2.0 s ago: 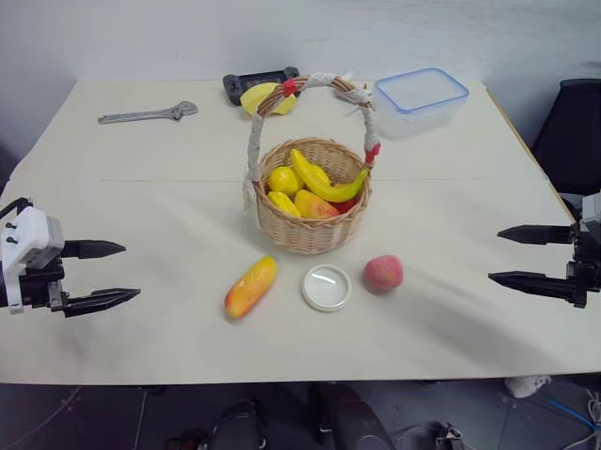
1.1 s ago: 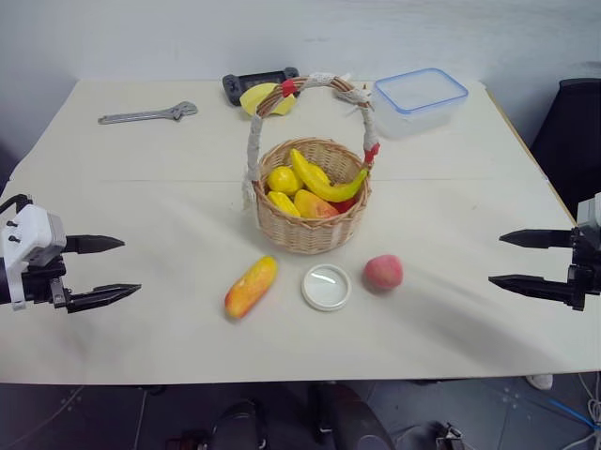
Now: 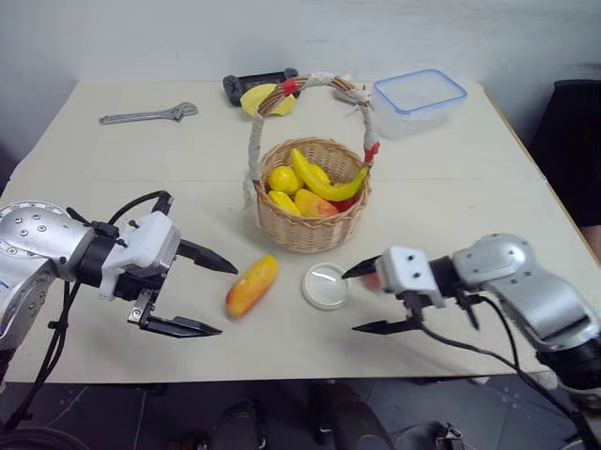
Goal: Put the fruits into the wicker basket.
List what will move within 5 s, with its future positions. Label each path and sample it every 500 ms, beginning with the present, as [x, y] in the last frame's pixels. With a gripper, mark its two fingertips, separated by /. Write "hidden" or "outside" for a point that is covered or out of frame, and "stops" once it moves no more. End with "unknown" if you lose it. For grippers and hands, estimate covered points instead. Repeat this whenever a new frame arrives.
white round lid: [326, 287] [325, 288] [318, 289] [422, 221] [464, 250] [471, 264] [476, 266] [478, 268] stops
yellow-orange mango: [251, 287] [249, 284] [249, 284] [254, 284] [249, 283] [250, 282] [254, 280] [254, 276] [290, 217] [322, 191] [330, 200]
wicker basket: [312, 183] [309, 182] [309, 182] [318, 183] [309, 181] [311, 181] [318, 181] [320, 181] stops
left gripper: [239, 272]/[223, 332] [247, 261]/[238, 320] [251, 256]/[241, 315] [266, 247]/[255, 307] [288, 213]/[284, 273] [249, 235]/[262, 275] [235, 254]/[255, 282] [244, 262]/[260, 285] [277, 208]/[292, 237] [308, 170]/[327, 201] [299, 177]/[313, 217]
right gripper: [341, 277]/[351, 328] [330, 291]/[333, 314] [322, 305]/[323, 311] [421, 239]/[420, 246] [468, 256]/[461, 272] [418, 229]/[415, 276] [393, 222]/[388, 281] [393, 227]/[385, 283] [398, 220]/[385, 275] [405, 210]/[386, 263] [436, 229]/[412, 276]

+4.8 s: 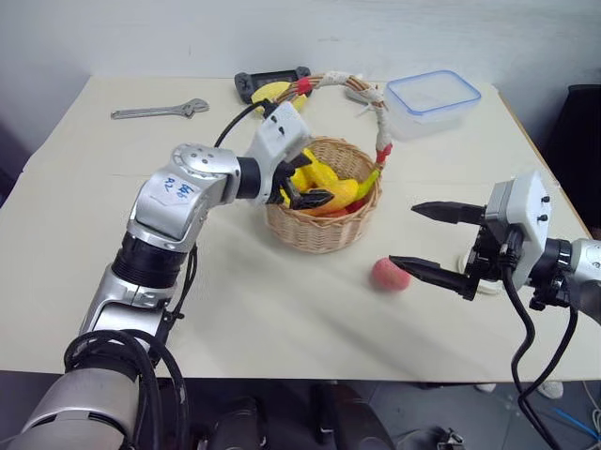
white round lid: [482, 271] [480, 270] [484, 271] [486, 273] [479, 269] [473, 265] [473, 264] [467, 260] hidden [471, 262] [474, 264]
yellow-orange mango: [328, 198] [332, 204] [336, 208] [337, 208] [331, 207] [325, 205] [326, 204] [320, 202] [315, 192] [399, 179] [443, 186]
pink peach: [391, 274] [390, 272] [392, 273] [393, 273] [364, 228] [312, 172] [289, 180] [284, 178] [280, 168] [368, 155] [414, 159]
wicker basket: [323, 182] [323, 182] [325, 183] [325, 183] [319, 182] [312, 180] [312, 179] [305, 178] [304, 168] [393, 156] [438, 163]
left gripper: [312, 160]/[334, 195] [280, 202]/[281, 249] [273, 224]/[267, 277] [278, 220]/[275, 275] [271, 197]/[275, 251] [263, 184]/[274, 236] [261, 166]/[276, 217] [272, 148]/[292, 197] [273, 144]/[294, 192] [285, 143]/[303, 194] [290, 147]/[307, 196]
right gripper: [410, 208]/[388, 257] [474, 261]/[448, 305] [453, 264]/[425, 300] [403, 251]/[378, 276] [373, 217]/[351, 237] [335, 152]/[308, 179] [373, 153]/[339, 181] [376, 146]/[342, 163] [365, 141]/[348, 145] [458, 129]/[446, 131] [520, 148]/[493, 157]

